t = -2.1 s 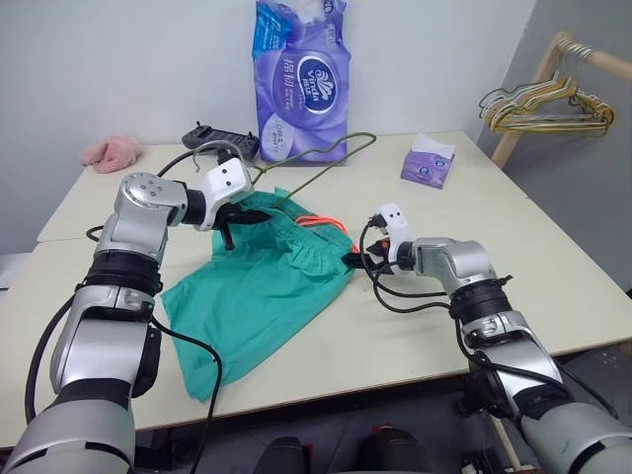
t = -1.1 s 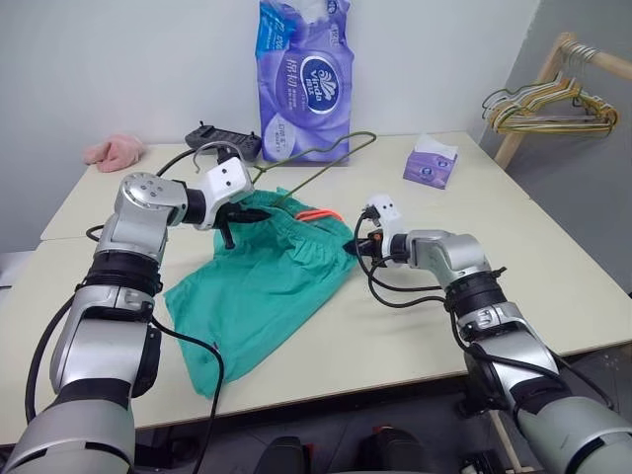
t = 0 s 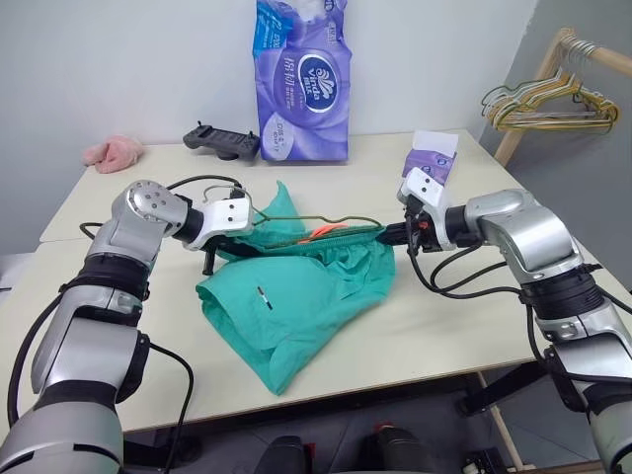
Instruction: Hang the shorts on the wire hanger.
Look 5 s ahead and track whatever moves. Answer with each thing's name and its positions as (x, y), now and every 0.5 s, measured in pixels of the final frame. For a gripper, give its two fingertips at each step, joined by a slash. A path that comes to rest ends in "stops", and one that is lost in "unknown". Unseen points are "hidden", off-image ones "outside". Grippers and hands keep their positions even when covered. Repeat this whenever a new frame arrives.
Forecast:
green shorts: (294, 284) (296, 283) (297, 282) (300, 282) (305, 281) (307, 282) (307, 283) (316, 282) (317, 279) (320, 275) (322, 270)
olive wire hanger: (288, 229) (291, 229) (294, 224) (298, 221) (303, 221) (304, 224) (302, 229) (306, 227) (308, 226) stops
left gripper: (263, 256)/(262, 253) (264, 250)/(263, 247) (262, 238)/(261, 235) (261, 229)/(261, 226) (261, 226)/(261, 223) (260, 231)/(260, 228) (264, 241)/(264, 238) (270, 238)/(270, 235) (271, 236)/(271, 233) stops
right gripper: (376, 239)/(377, 236) (377, 242)/(378, 239) (380, 245)/(381, 242) (383, 245)/(384, 242) (392, 250)/(393, 246) (390, 245)/(391, 242) (358, 240)/(360, 237) (363, 236)/(368, 228) (366, 250)/(377, 222) (361, 254)/(365, 229) (358, 242)/(359, 235)

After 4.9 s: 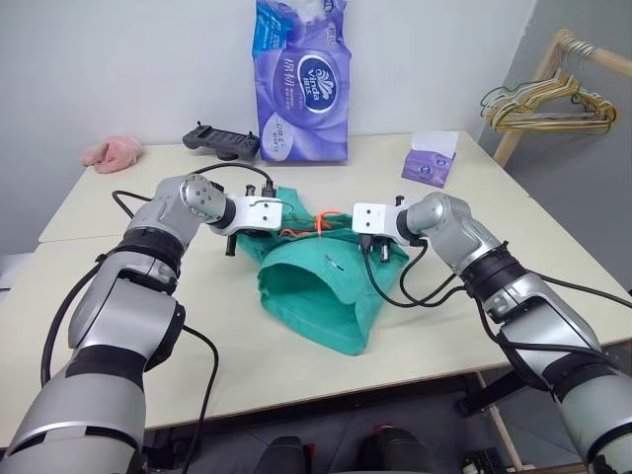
green shorts: (322, 271) (324, 270) (337, 267) (361, 259) (403, 244) (460, 242) (543, 255) (579, 270) (609, 282) (613, 288) (616, 294)
olive wire hanger: (310, 224) (312, 219) (327, 216) (369, 203) (452, 183) (544, 201) (625, 217) hidden hidden hidden hidden
left gripper: (273, 235)/(273, 232) (271, 239)/(275, 215) (276, 224)/(273, 188) (302, 214)/(291, 176) (356, 212)/(336, 181) (416, 210)/(391, 177) (461, 211)/(433, 174) (492, 212)/(463, 171) (515, 209)/(484, 167) stops
right gripper: (357, 243)/(359, 236) (358, 237)/(359, 233) (378, 235)/(379, 231) (411, 235)/(412, 232) (458, 244)/(460, 241) (497, 262)/(499, 259) (555, 276)/(558, 273) outside outside outside outside

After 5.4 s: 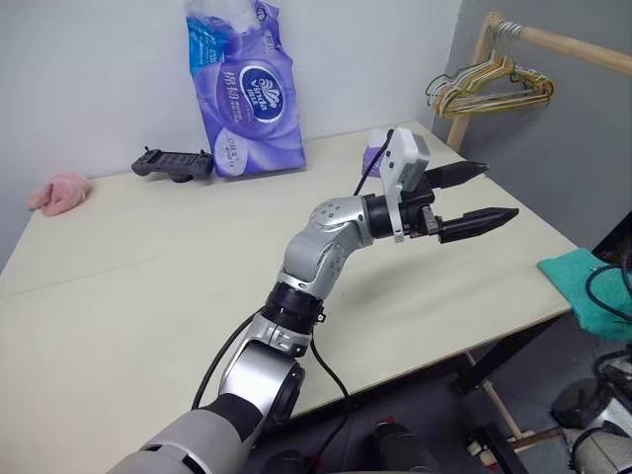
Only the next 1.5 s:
green shorts: (619, 299) (618, 298) (621, 300) (624, 317)
left gripper: (519, 210)/(489, 167) (501, 204)/(472, 164) (408, 194)/(376, 172) (282, 214)/(234, 209)
right gripper: outside (563, 238)/(617, 242) (479, 215)/(534, 219) (391, 201)/(439, 197)

